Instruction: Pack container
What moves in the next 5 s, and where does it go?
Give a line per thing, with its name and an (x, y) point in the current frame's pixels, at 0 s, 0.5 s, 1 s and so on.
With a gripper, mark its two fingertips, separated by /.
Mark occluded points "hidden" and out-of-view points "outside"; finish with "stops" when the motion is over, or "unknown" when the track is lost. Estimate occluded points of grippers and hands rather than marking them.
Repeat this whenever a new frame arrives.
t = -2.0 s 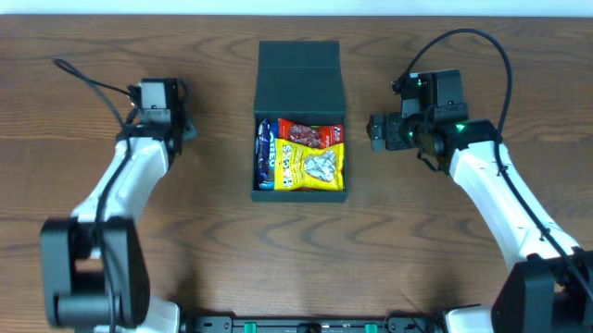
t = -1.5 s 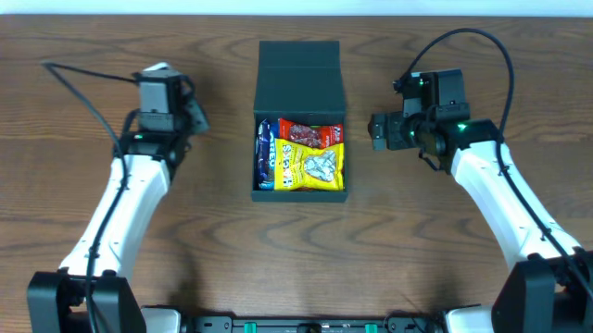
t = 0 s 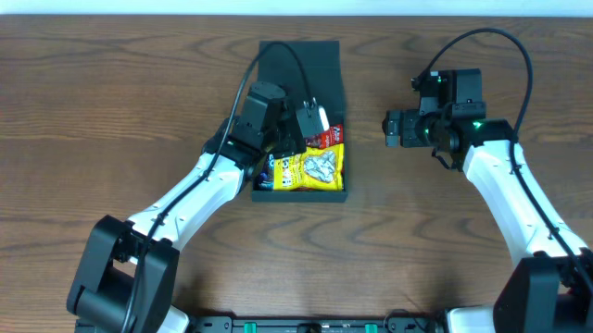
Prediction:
dark green hinged box lid: (299, 78) (299, 78) (299, 78) (299, 78) (299, 77) (299, 76) (299, 72) (301, 70) (301, 89) (301, 132) (300, 155)
left gripper: (291, 135)/(289, 117) (248, 119)/(239, 101) (232, 105)/(228, 102) (241, 87)/(241, 83) (258, 90)/(258, 87) (258, 88)/(258, 84) (258, 79)/(258, 75) (256, 76)/(256, 72) (250, 85)/(250, 81) (244, 94)/(244, 91) (236, 102)/(236, 99)
right gripper: (383, 128)/(383, 124) (400, 118)/(400, 115) (386, 102)/(387, 98) (359, 108)/(360, 105) (343, 95)/(344, 91) (341, 96)/(342, 93) (342, 80)/(343, 75) (347, 77)/(347, 73) (348, 86)/(348, 83) (341, 92)/(341, 88) (349, 89)/(349, 87)

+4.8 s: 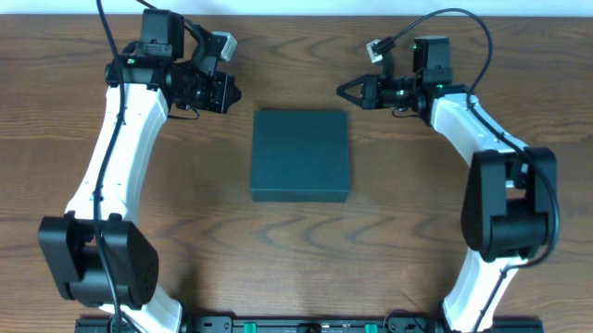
left gripper: (241, 96)/(241, 93) (228, 111)/(228, 107) (223, 195)/(222, 191) (219, 279)/(217, 275) (228, 287)/(206, 273) (239, 294)/(192, 269) (212, 243)/(159, 232) (196, 203)/(143, 203) (198, 193)/(147, 194) stops
right gripper: (337, 92)/(337, 89) (366, 86)/(366, 83) (379, 178)/(380, 174) (393, 270)/(395, 265) (382, 277)/(402, 260) (372, 281)/(410, 252) (372, 281)/(410, 252) (372, 281)/(410, 252) (372, 281)/(410, 252) (372, 281)/(410, 252) (379, 266)/(422, 234)

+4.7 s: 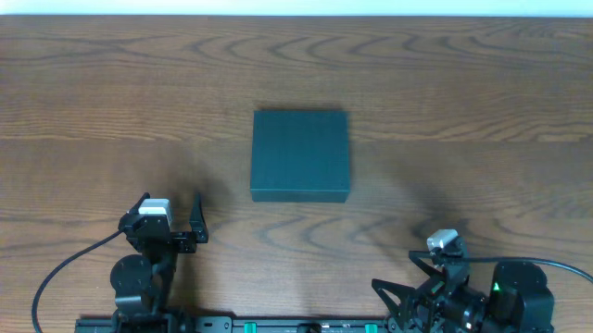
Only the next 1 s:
right gripper: (372, 281)/(410, 252) (383, 255)/(431, 222) (372, 250)/(413, 221)

